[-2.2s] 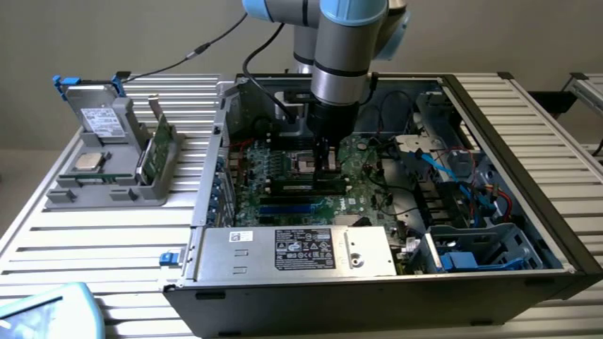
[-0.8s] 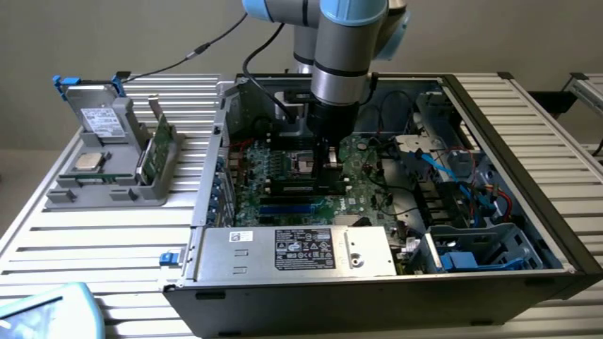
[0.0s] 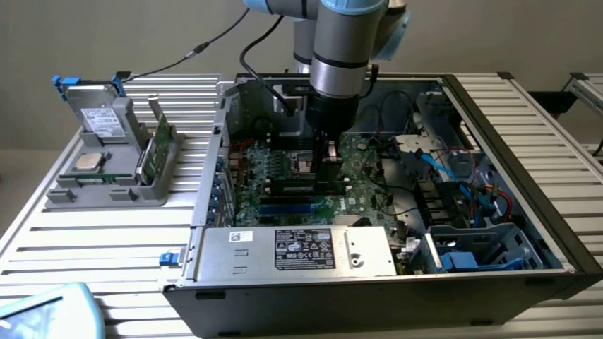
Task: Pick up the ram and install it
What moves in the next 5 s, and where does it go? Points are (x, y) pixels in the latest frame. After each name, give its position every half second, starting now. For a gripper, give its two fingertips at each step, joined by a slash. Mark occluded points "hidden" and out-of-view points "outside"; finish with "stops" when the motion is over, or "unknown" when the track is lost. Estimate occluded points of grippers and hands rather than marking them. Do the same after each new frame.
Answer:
CPU socket lever: (324, 173) (325, 171) (325, 170) (327, 170) (336, 166) stops
gripper: (316, 173)/(319, 188) (315, 169)/(319, 185) (315, 169)/(319, 185) (315, 169)/(319, 185) (316, 169)/(318, 184) (316, 174)/(317, 180) (317, 177)/(317, 177) (328, 177)/(328, 177) stops

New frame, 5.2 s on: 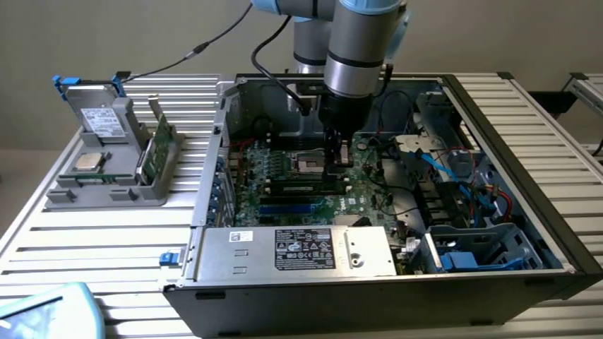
gripper: (328, 180)/(328, 180) (328, 181)/(328, 181) (328, 181)/(328, 181) (328, 181)/(328, 181) (325, 180)/(325, 180) (320, 180)/(320, 180) (313, 181)/(313, 181) (308, 181)/(308, 181) (303, 181)/(303, 181) stops

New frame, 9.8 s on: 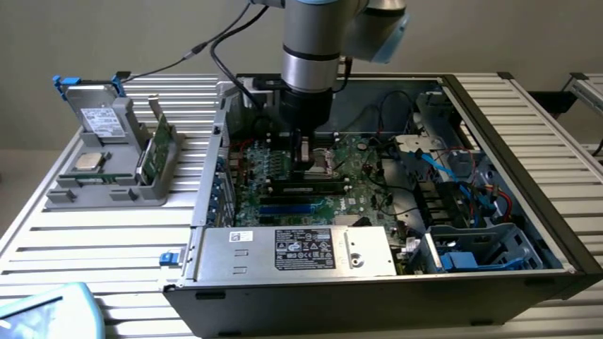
gripper: (296, 177)/(296, 177) (301, 176)/(301, 176) (307, 175)/(307, 176) stops

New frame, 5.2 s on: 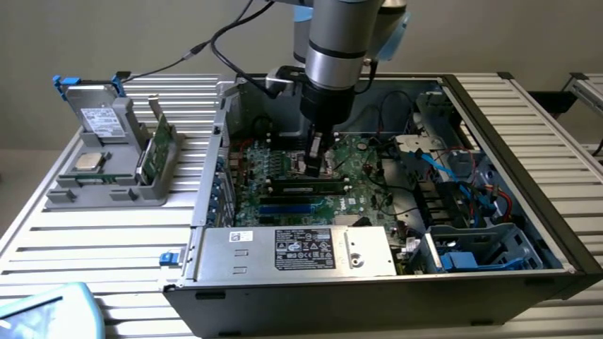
gripper: (312, 173)/(312, 173) (319, 173)/(319, 173) stops

